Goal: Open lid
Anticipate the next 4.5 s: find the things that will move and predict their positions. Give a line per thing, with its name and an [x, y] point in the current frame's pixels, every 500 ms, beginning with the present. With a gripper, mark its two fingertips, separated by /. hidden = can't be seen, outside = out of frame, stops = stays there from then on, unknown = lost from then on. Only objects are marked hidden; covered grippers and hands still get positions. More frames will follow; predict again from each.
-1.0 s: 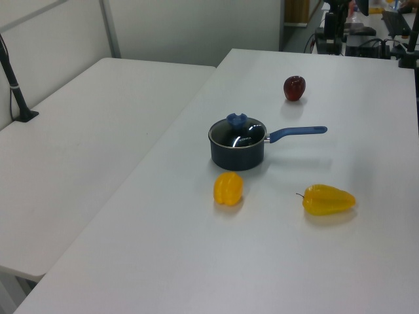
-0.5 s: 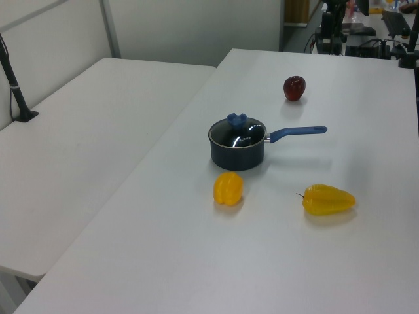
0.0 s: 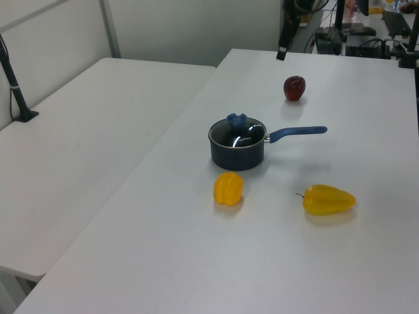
glass lid with blue knob: [237, 131] [237, 131] [237, 131] [237, 131] [244, 120] [257, 101] [290, 111] [290, 126] [287, 131] [287, 131]
gripper: [285, 50]/[279, 61] [249, 93]/[248, 105] [240, 111]/[238, 123] [238, 116]/[236, 125] [238, 116]/[236, 124] [255, 90]/[251, 97] [298, 92]/[293, 99] [290, 114]/[286, 121] [292, 113]/[286, 124] [303, 72]/[297, 84]

